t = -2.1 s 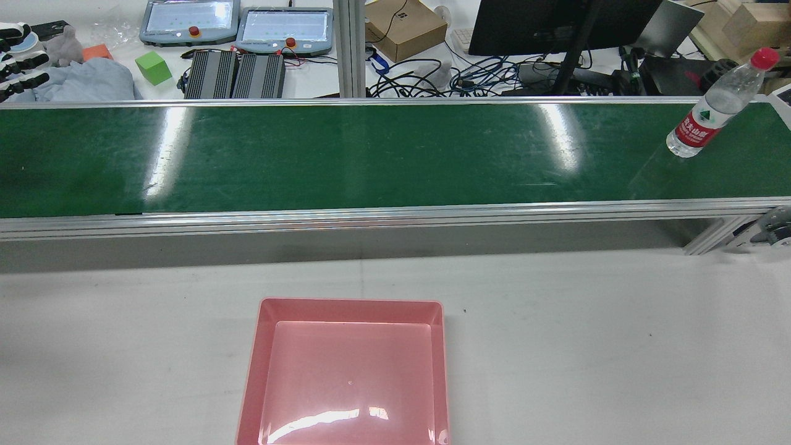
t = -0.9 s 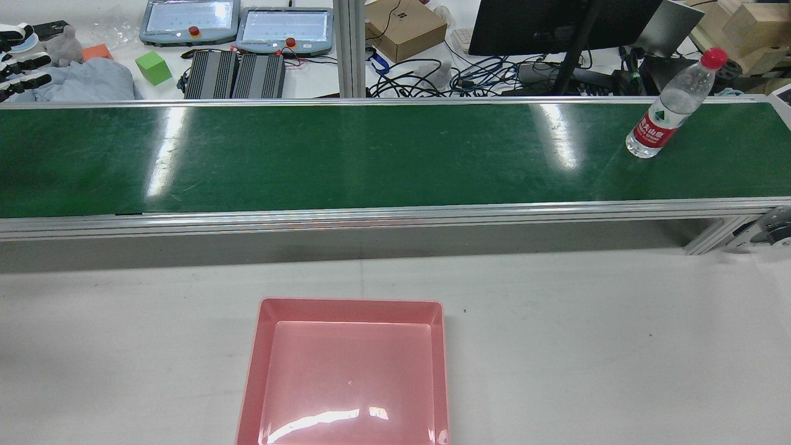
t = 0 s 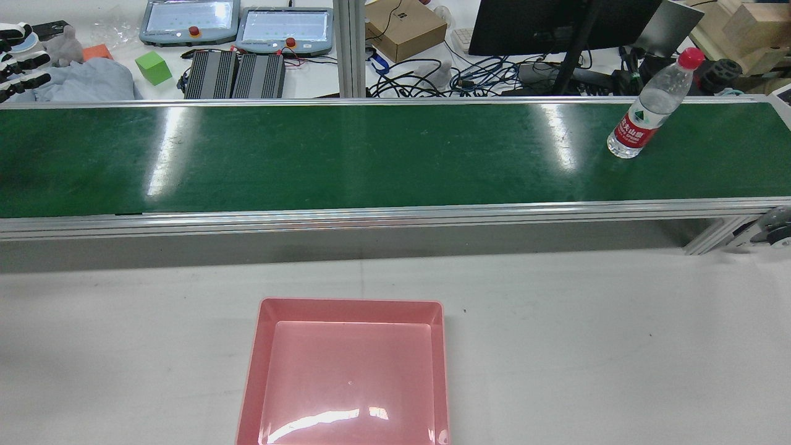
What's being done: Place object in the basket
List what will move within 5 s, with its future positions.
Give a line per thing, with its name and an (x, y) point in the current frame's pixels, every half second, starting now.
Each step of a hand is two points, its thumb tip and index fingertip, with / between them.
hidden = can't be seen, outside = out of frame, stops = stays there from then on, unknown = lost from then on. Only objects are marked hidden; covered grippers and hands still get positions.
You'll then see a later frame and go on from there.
clear water bottle with red cap: (653, 106) (635, 106) (618, 106) (599, 106) (580, 106) (560, 106) (542, 106) (524, 106) (505, 106) (483, 106) (465, 106)

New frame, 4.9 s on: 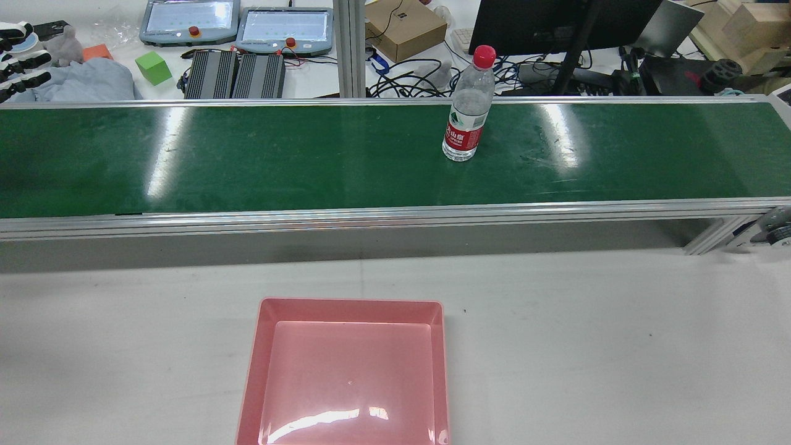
clear water bottle with red cap: (470, 106) (452, 106) (435, 106) (409, 106) (384, 106) (364, 106) (344, 106) (331, 106) (307, 106) (279, 106) (263, 106)
black and white robot hand: (0, 83)/(30, 26) (0, 83)/(31, 26) (0, 84)/(32, 26) (0, 82)/(28, 23) (0, 82)/(28, 22) (24, 76)/(47, 12) (48, 71)/(65, 2) (73, 78)/(92, 3) (134, 103)/(160, 17) (188, 117)/(205, 38) (204, 125)/(223, 45)

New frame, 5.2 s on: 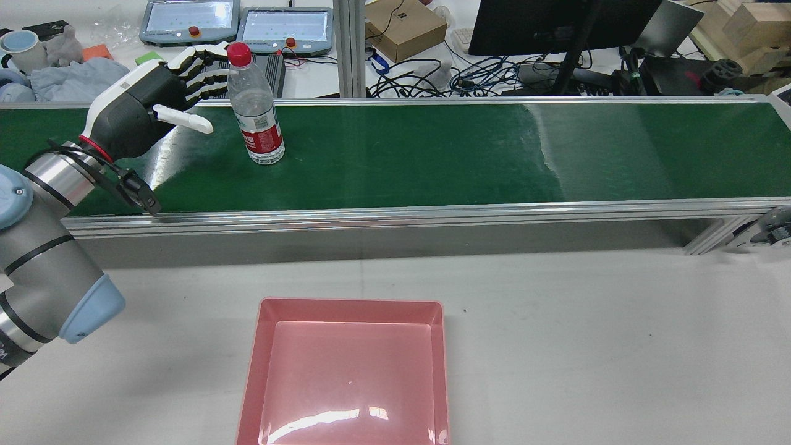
clear water bottle with red cap: (255, 106) (235, 106) (216, 106) (212, 101) (225, 121) (259, 180) (278, 206) (252, 218) (231, 230) (265, 290) (284, 326)
black and white robot hand: (213, 129)/(232, 48) (226, 129)/(245, 55) (240, 130)/(258, 62) (226, 122)/(243, 85) (240, 154)/(262, 106) (272, 225)/(303, 155) (291, 263)/(326, 176) (268, 299)/(301, 187) (234, 308)/(283, 194) (177, 248)/(300, 205) (183, 258)/(311, 177)

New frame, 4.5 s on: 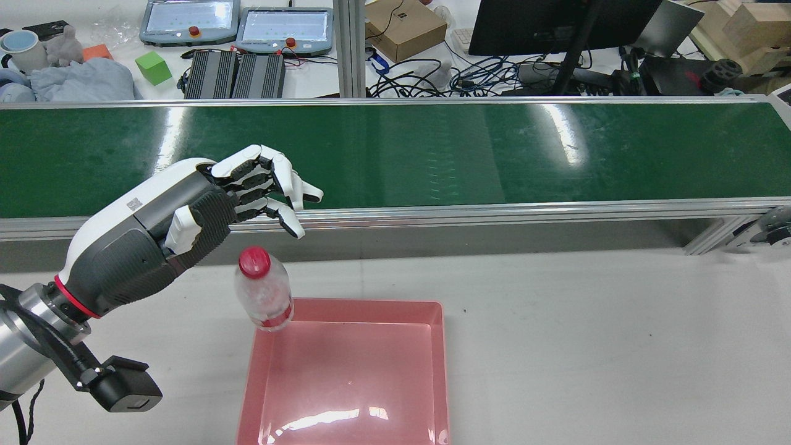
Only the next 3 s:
clear water bottle with red cap: (265, 290) (284, 326) stops
black and white robot hand: (177, 248)/(300, 205) (183, 258)/(311, 177) (183, 258)/(314, 171) stops

